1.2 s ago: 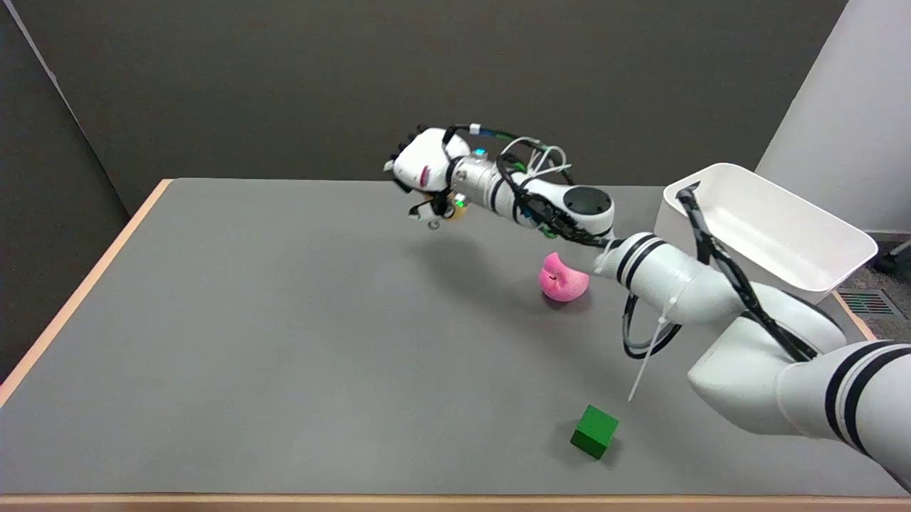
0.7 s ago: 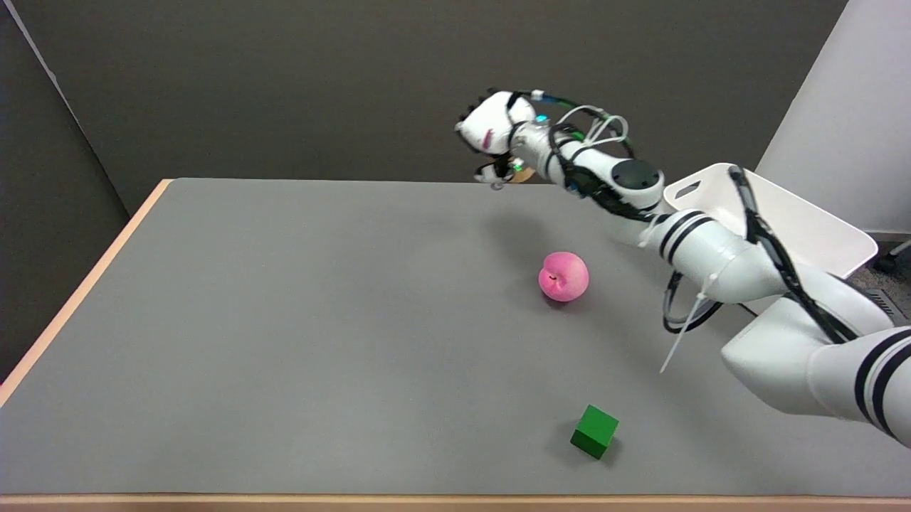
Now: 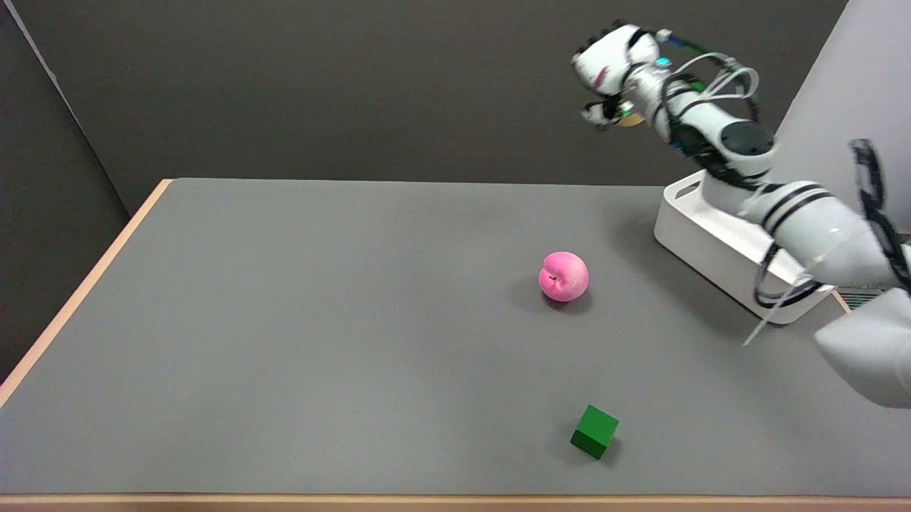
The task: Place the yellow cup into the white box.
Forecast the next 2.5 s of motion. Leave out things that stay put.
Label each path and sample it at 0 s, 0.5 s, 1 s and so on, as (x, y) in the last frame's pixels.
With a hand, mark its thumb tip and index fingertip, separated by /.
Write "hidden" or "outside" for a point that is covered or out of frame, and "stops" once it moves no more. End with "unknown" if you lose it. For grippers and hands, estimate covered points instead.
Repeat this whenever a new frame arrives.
yellow cup: (623, 107) (687, 132) (750, 157) (796, 183) (787, 225) hidden
white five-fingered robot hand: (588, 111)/(584, 81) (649, 132)/(650, 104) (711, 153)/(717, 128) (756, 174)/(766, 151) (719, 187)/(738, 138) (658, 160)/(680, 99)

